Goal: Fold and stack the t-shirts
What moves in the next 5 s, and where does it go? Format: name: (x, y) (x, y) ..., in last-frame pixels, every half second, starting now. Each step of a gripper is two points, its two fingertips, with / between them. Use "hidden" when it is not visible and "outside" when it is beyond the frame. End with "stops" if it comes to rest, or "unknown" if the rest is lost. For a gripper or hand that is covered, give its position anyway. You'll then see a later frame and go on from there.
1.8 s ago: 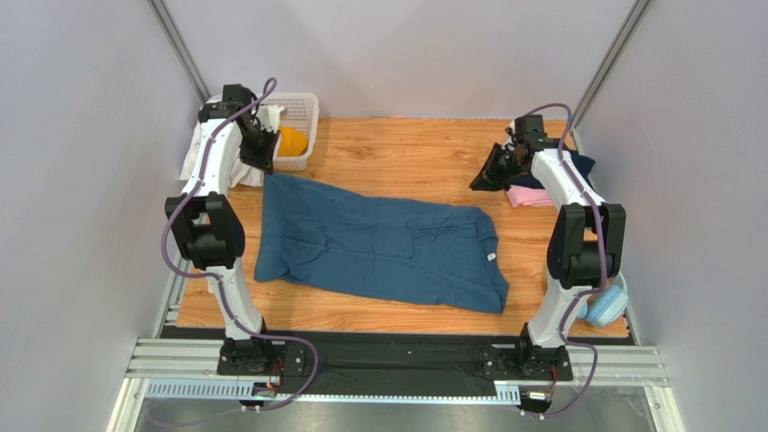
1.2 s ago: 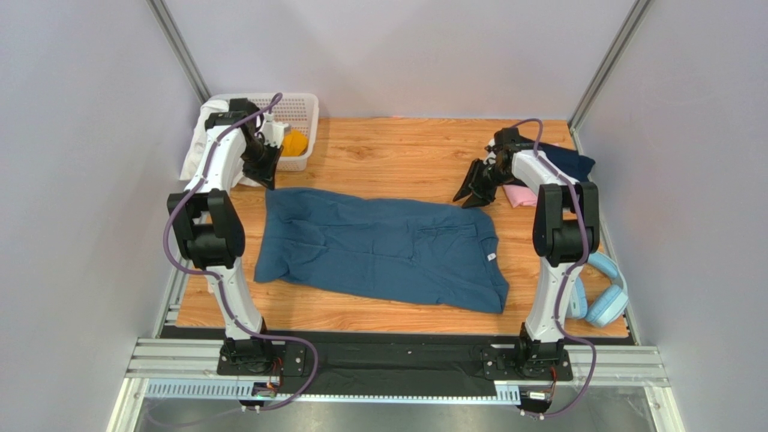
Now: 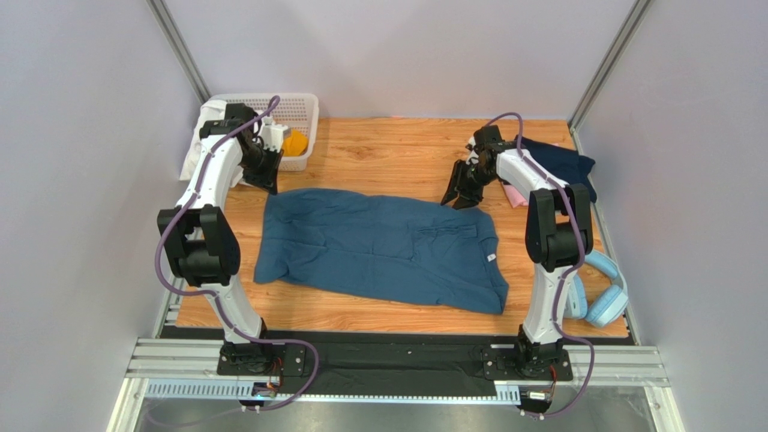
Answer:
blue t-shirt: (379, 250) (379, 244) (393, 220) (389, 229) (391, 238) (391, 239) (391, 239) (391, 238) (393, 232) (394, 218) (394, 214)
robot's left gripper: (276, 193)/(276, 193) (276, 192)/(276, 192) (277, 184)/(277, 184) (273, 190)/(273, 190) (275, 200)/(275, 200) (276, 199)/(276, 199) (276, 199)/(276, 199) (276, 199)/(276, 199) (274, 193)/(274, 193) (280, 183)/(280, 183) (278, 177)/(278, 177)
robot's right gripper: (444, 204)/(452, 208) (446, 200)/(446, 200) (462, 171)/(462, 171) (468, 210)/(468, 210) (462, 241)/(475, 248) (432, 166)/(447, 177) (419, 191)/(429, 197) (430, 192)/(430, 192) (446, 169)/(446, 169) (445, 138)/(445, 138) (443, 132)/(443, 132)

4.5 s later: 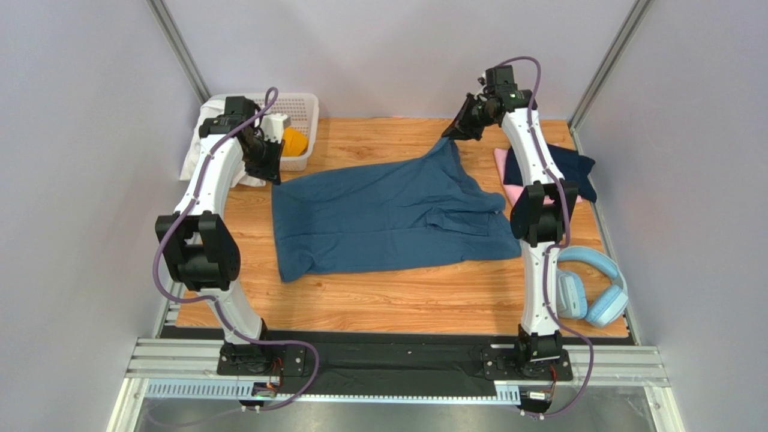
blue t-shirt: (394, 217) (394, 214) (395, 218) (399, 234) (402, 244) (403, 244) (403, 244) (401, 245) stops
robot's left gripper: (280, 182)/(280, 182) (278, 177)/(278, 177) (278, 184)/(278, 184) (276, 222)/(276, 222) (269, 241)/(288, 251) (311, 200)/(331, 215) (332, 217)/(350, 228) (323, 233)/(341, 246) stops
robot's right gripper: (446, 137)/(446, 137) (443, 131)/(443, 131) (444, 146)/(444, 146) (447, 190)/(447, 190) (452, 261)/(456, 263) (439, 215)/(449, 221) (452, 211)/(463, 218) (454, 190)/(463, 196) (424, 197)/(437, 202) (409, 223)/(426, 216) (409, 230)/(424, 221)

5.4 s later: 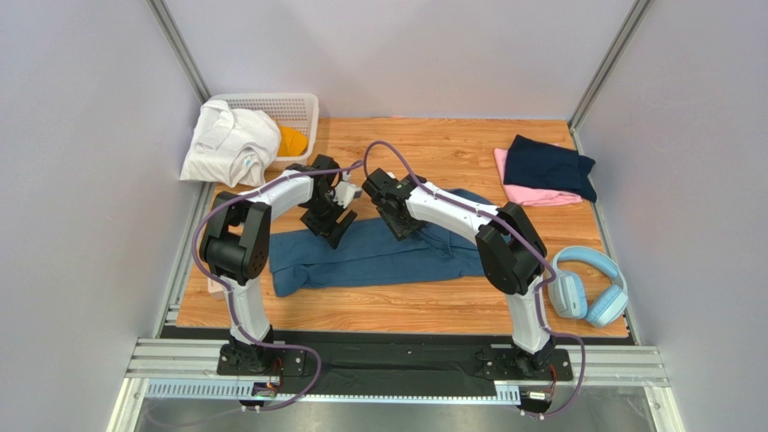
robot's left gripper: (318, 234)/(336, 247) (318, 234)/(336, 247) (318, 235)/(336, 248) (318, 235)/(335, 248) (317, 233)/(335, 247) (316, 231)/(334, 245) (315, 233)/(332, 247) (302, 248)/(317, 264) (309, 263)/(320, 280) (330, 253)/(339, 268) (307, 248)/(319, 262)
robot's right gripper: (407, 235)/(419, 228) (410, 232)/(416, 228) (427, 221)/(427, 221) (497, 256)/(497, 256) (481, 230)/(496, 234) (461, 235)/(472, 239) (468, 238)/(478, 243) (460, 217)/(470, 221) (442, 185)/(450, 189) (429, 164)/(438, 170) (461, 185)/(471, 190)

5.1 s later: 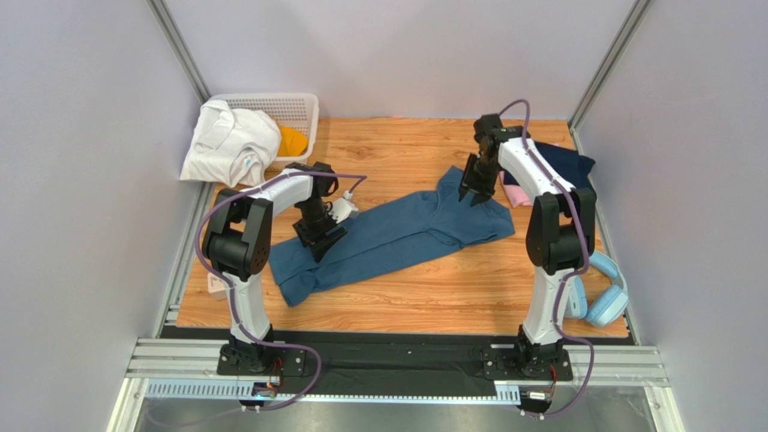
blue t-shirt: (394, 235) (390, 234) (381, 229) (367, 227) (380, 233) (398, 239) (401, 240) (401, 240) (398, 237) (388, 221) (388, 221)
robot's left gripper: (306, 247)/(319, 262) (306, 246)/(318, 261) (308, 251)/(319, 266) (315, 260)/(325, 274) (347, 268)/(355, 281) (395, 272)/(399, 280) (393, 179)/(405, 189) (396, 209)/(410, 214) (393, 195)/(408, 200) (382, 183)/(399, 189) (392, 158)/(408, 169)
robot's right gripper: (462, 199)/(473, 203) (473, 222)/(480, 223) (455, 201)/(463, 203) (431, 184)/(438, 189) (427, 167)/(433, 173) (434, 155)/(441, 164) (435, 143)/(454, 162) (421, 189)/(449, 202) (420, 204)/(448, 217) (393, 220)/(423, 229) (368, 296)/(399, 287)

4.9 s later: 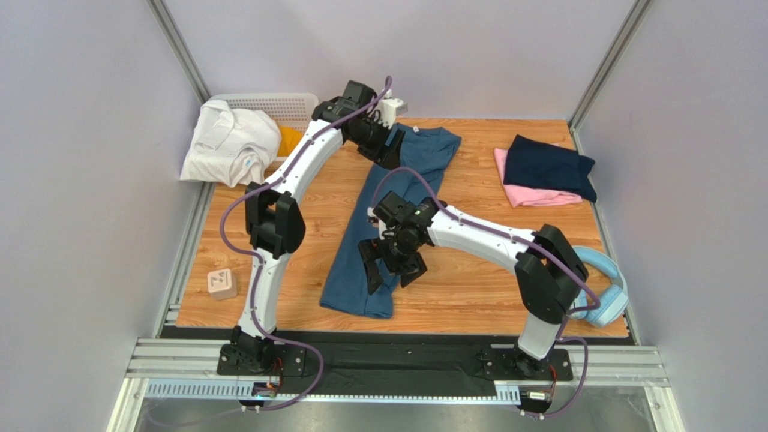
blue t-shirt: (388, 221) (387, 221) (386, 219) (384, 216) (378, 211) stops
robot's left gripper: (385, 161)/(401, 171) (407, 206)/(420, 215) (403, 199)/(418, 206) (401, 185)/(418, 192) (366, 168)/(389, 178) (324, 243)/(346, 253) (315, 271)/(338, 279) (306, 274)/(325, 287) (310, 280)/(328, 292) (314, 285)/(327, 291) (323, 288)/(326, 289)
robot's right gripper: (371, 292)/(402, 284) (363, 310)/(391, 296) (354, 316)/(381, 300) (369, 330)/(395, 318) (377, 303)/(405, 297) (364, 295)/(387, 299) (375, 301)/(388, 304) (374, 298)/(385, 300) (373, 296)/(382, 298) stops

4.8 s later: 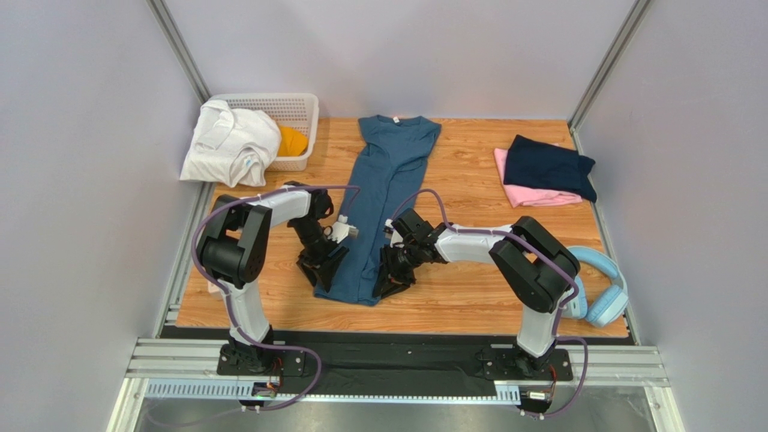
blue t-shirt: (376, 209) (376, 210) (376, 218) (382, 207) (386, 196) (386, 192) (386, 192) (386, 192) (386, 190) (385, 188) (390, 175)
robot's left gripper: (317, 285)/(329, 292) (324, 287)/(324, 287) (319, 282)/(319, 282) (332, 255)/(332, 255) (367, 202)/(367, 202) (355, 201)/(360, 205) (336, 180)/(355, 193) (346, 233)/(358, 247) (355, 215)/(367, 232) (355, 220)/(367, 236) (350, 223)/(363, 238)
robot's right gripper: (373, 295)/(378, 297) (377, 297)/(377, 297) (383, 313)/(384, 313) (387, 285)/(387, 285) (396, 229)/(396, 229) (398, 210)/(405, 215) (413, 188)/(426, 196) (363, 251)/(379, 252) (369, 228)/(383, 231) (381, 208)/(393, 213) (394, 179)/(404, 187)

